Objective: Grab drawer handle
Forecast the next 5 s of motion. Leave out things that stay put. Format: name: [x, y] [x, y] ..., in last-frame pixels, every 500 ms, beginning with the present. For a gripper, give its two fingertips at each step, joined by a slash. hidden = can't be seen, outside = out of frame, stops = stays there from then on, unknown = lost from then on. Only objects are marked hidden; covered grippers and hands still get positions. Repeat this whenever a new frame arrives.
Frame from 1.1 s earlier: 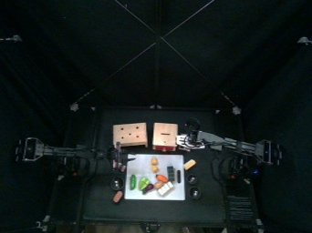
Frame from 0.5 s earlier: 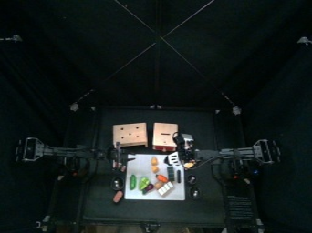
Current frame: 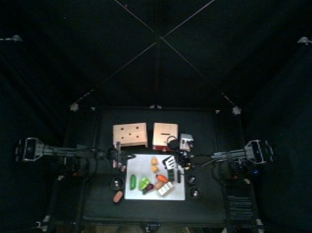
left gripper: [136, 157]/[135, 155] [141, 143]/[140, 141] [146, 134]/[148, 130] [151, 129]/[154, 123] [155, 128]/[157, 123] [158, 127]/[160, 123] stops
right gripper: [163, 162]/[170, 157] [161, 162]/[171, 155] [160, 160]/[172, 154] [160, 158]/[172, 153] [160, 157]/[172, 152] [160, 156]/[172, 152] [160, 154]/[171, 151] [160, 153]/[170, 150] [160, 153]/[170, 150] stops

